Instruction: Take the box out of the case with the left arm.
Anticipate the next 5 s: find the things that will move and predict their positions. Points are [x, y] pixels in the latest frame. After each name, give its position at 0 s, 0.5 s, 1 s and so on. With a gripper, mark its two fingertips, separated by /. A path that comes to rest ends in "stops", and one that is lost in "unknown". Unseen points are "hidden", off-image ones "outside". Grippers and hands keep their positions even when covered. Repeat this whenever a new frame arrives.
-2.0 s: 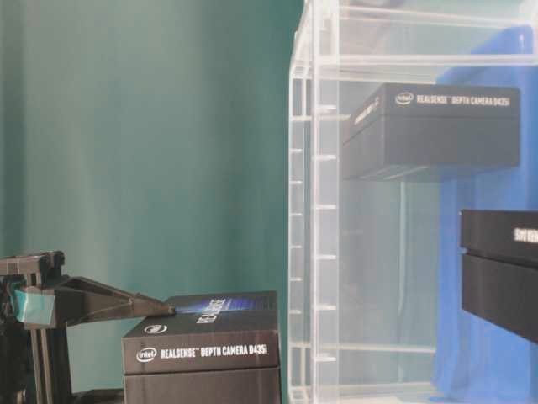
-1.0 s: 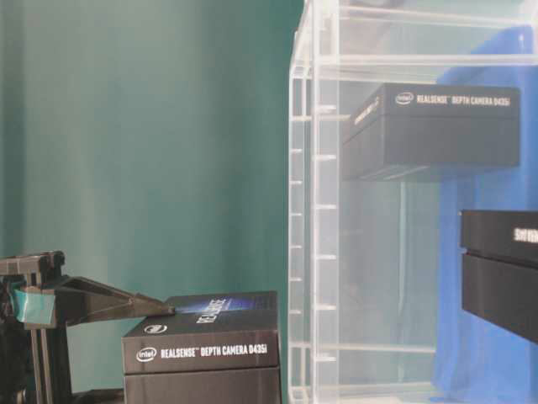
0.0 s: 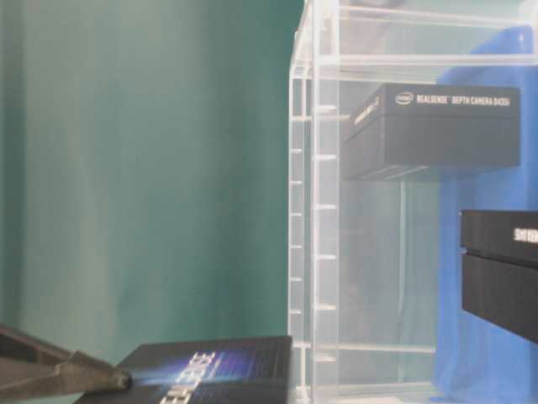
black RealSense camera box: [189, 397] [191, 402] hidden hidden hidden hidden [514, 397] stops
robot's left gripper: outside/[120, 381] outside outside outside outside outside outside outside outside/[398, 386] outside outside

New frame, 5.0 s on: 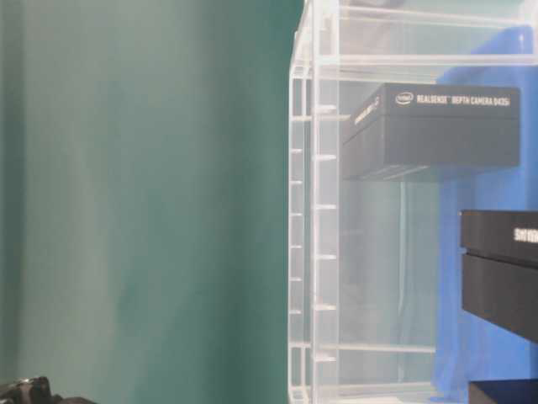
robot's left gripper: outside outside outside outside outside outside outside outside [200, 352]/[187, 254] [227, 266]/[212, 170] [278, 201]/[261, 106]

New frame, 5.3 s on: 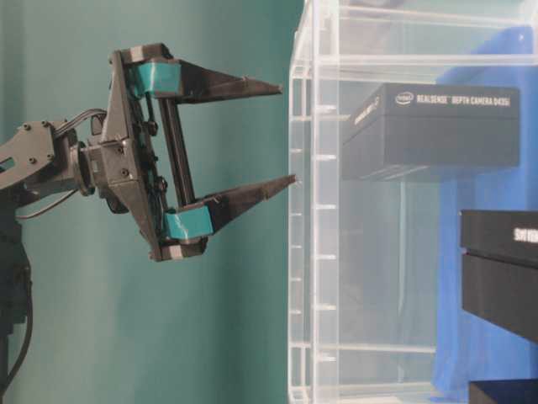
robot's left gripper: [290, 185]/[275, 90] [290, 194]/[278, 99] [289, 193]/[276, 98] [296, 193]/[283, 98] [301, 192]/[288, 97] [318, 188]/[303, 93] [350, 193]/[336, 98] [386, 189]/[368, 96] [400, 192]/[383, 100] [397, 193]/[380, 103] [400, 175]/[386, 113]

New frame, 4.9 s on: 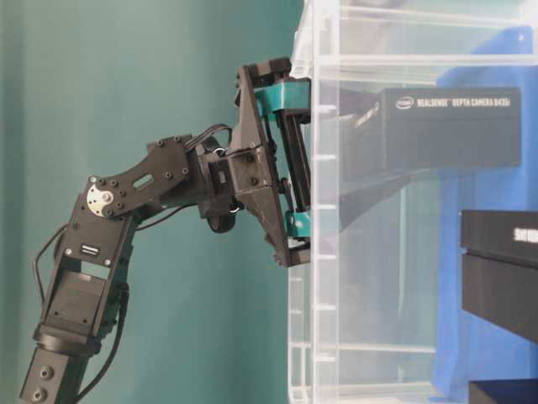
black RealSense camera box: [434, 134] [433, 135] [366, 139] [283, 147] [214, 161] [190, 165] [190, 164] [172, 155] [132, 135] [138, 132] [151, 131]
robot's left gripper: [400, 175]/[387, 113] [400, 175]/[387, 113] [320, 188]/[307, 127] [237, 187]/[224, 126] [178, 207]/[165, 145] [177, 205]/[163, 143] [178, 205]/[164, 143] [177, 203]/[163, 140] [137, 191]/[115, 112] [101, 194]/[70, 91] [94, 196]/[61, 89]

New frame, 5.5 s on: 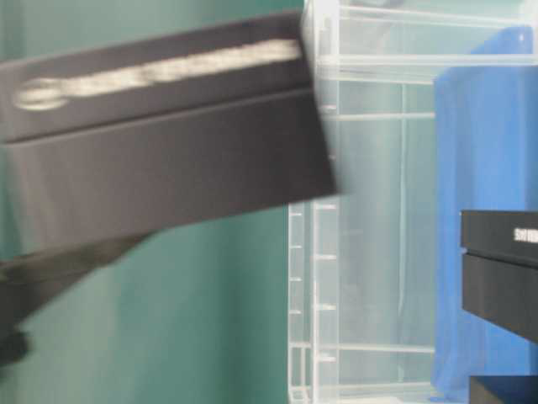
black RealSense camera box: [164, 130] [471, 125] [491, 114] [508, 85] [527, 27] [536, 23] stops
robot's left gripper: [161, 207]/[133, 98] [415, 202]/[388, 93] [446, 188]/[420, 83] [466, 177]/[436, 64] [469, 177]/[419, 20] [453, 177]/[401, 22] [285, 148]/[224, 2] [265, 168]/[211, 22] [219, 341]/[162, 187] outside outside

